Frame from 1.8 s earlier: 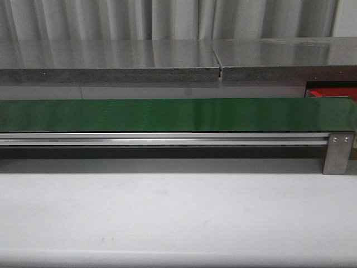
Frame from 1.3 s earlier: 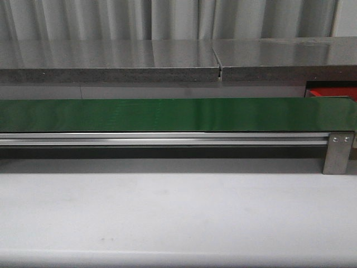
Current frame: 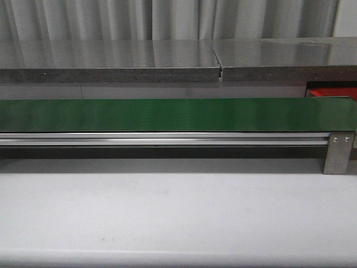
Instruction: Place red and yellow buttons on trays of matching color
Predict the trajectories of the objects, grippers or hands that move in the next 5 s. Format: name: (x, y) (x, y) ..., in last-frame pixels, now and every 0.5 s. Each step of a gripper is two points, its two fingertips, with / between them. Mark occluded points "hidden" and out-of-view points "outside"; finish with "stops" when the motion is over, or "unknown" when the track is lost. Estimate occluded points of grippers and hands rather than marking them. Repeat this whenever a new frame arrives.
red push button: hidden hidden (1, 98) (6, 97) (16, 97) (27, 97) (38, 97) (51, 97) (63, 97) (75, 97) (87, 97)

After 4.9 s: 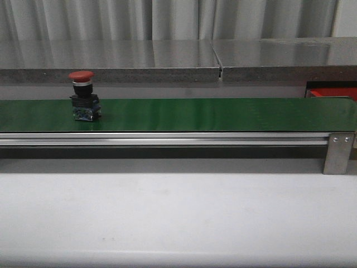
red push button: (85, 97) (97, 97) (110, 97) (122, 97) (135, 96) (148, 96) (159, 96) (169, 96) (181, 95) (220, 54) (343, 41)
yellow push button: hidden hidden hidden (1, 100) (8, 100) (19, 99) (30, 99) (40, 99) (52, 98) (63, 99) (74, 99)
robot's right gripper: outside outside outside outside outside (356, 14)/(356, 14) (258, 12)/(272, 12) (188, 68)/(218, 65) (178, 91)/(195, 88) (212, 52)/(229, 52) (333, 37)/(353, 38)

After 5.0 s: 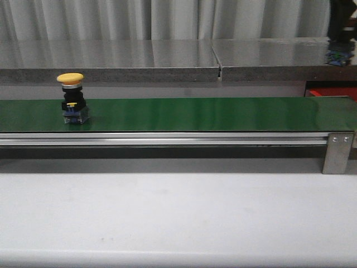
red push button: (343, 41) hidden (356, 103) stops
yellow push button: (74, 99) (87, 98) (101, 98) (113, 98) (124, 98) (137, 98) (149, 98) (161, 98) (170, 98) (193, 71) (219, 31)
robot's right gripper: (333, 37)/(353, 38) outside outside (356, 88)/outside outside (292, 12)/(326, 13) (229, 32)/(262, 32) (173, 75)/(203, 74) (164, 96)/(181, 94) (168, 66)/(185, 65) (266, 20)/(285, 19)

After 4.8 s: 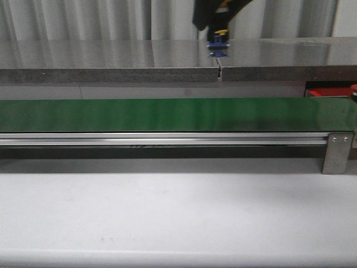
robot's right gripper: (209, 25)/(227, 24) outside outside outside outside outside outside outside outside stops

